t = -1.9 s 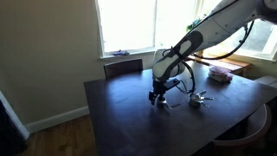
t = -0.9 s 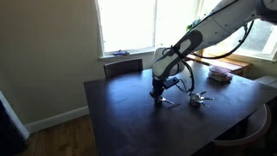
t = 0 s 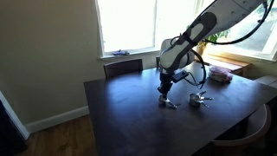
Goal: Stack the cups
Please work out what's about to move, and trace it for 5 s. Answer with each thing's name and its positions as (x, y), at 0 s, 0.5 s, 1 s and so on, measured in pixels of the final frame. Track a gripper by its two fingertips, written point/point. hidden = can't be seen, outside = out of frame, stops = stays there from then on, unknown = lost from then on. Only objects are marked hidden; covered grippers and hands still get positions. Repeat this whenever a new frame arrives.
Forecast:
small metal measuring cup: (166, 101) (166, 101) (166, 101) (166, 101) (164, 100) (161, 97) (159, 96) (160, 94) (164, 89) (177, 85) (189, 81)
gripper: (165, 98)/(164, 98) (168, 98)/(165, 100) (174, 99)/(167, 103) (172, 103)/(165, 108) (168, 102)/(164, 105) (166, 103)/(165, 103) (162, 101)/(161, 101) (163, 97)/(162, 98) (168, 93)/(167, 94) (181, 88)/(180, 89) (194, 83)/(193, 84)

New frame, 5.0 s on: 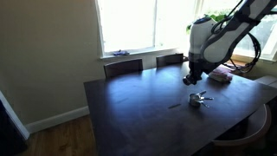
small metal measuring cup: (189, 81) (189, 81) (191, 80) (196, 82) (197, 86) (197, 91) (196, 95) (195, 95) stops
gripper: (194, 83)/(193, 84) (195, 84)/(194, 84) (196, 83)/(195, 84) (203, 84)/(202, 84) (205, 95)/(204, 96) (203, 97)/(202, 98) (202, 96)/(201, 97) (201, 96)/(200, 99) (201, 90)/(197, 99) (204, 82)/(197, 94) (206, 77)/(199, 88)

